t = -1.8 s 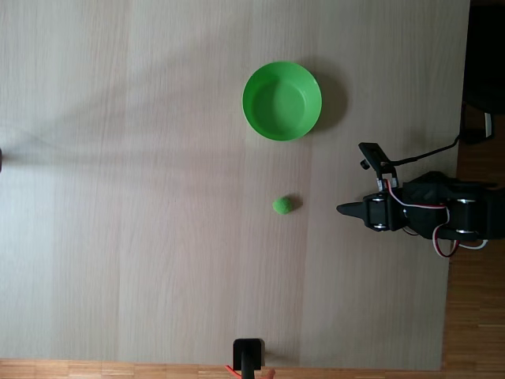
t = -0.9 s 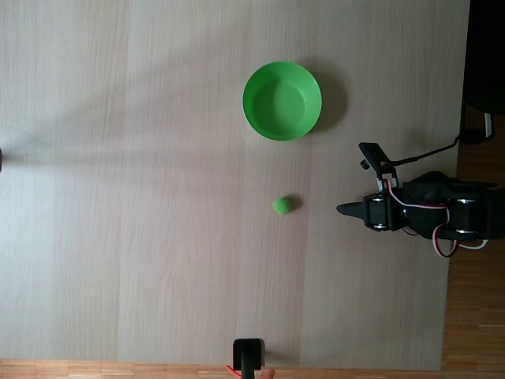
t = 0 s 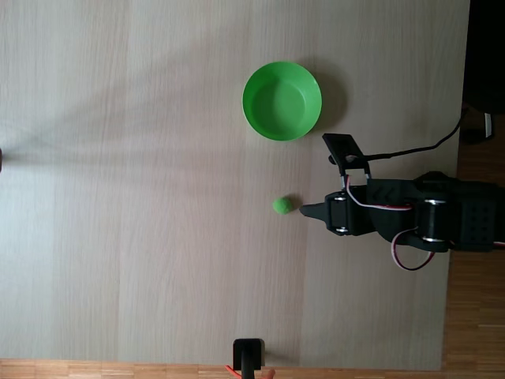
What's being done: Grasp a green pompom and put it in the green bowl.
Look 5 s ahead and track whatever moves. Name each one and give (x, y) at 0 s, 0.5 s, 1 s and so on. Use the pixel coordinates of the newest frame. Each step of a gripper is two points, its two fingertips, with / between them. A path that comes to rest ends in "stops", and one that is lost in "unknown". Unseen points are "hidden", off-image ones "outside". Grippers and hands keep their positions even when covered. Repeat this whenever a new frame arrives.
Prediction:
gripper: (310, 204)/(303, 205) (296, 203)/(272, 205) (300, 202)/(276, 204) (296, 202)/(272, 204) (295, 202)/(271, 204) (296, 201)/(272, 203) (294, 201)/(270, 203) (294, 201)/(270, 203) (294, 201)/(278, 202) (294, 201)/(293, 201) (286, 191)/(284, 191)

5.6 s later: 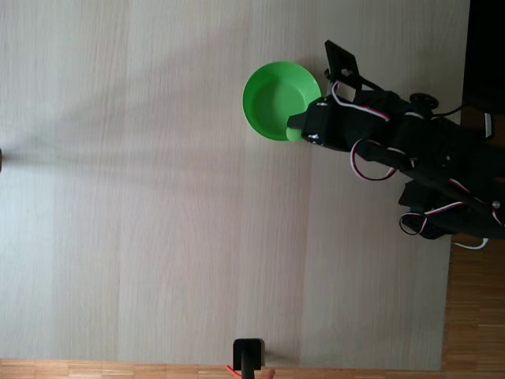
green pompom: (295, 132) (312, 105) (284, 107) (286, 112) stops
gripper: (292, 121)/(290, 120) (310, 93)/(308, 92) (312, 93)/(275, 74) (305, 128)/(280, 124) (333, 181)/(333, 181) (345, 215)/(344, 215) (342, 211)/(342, 211) stops

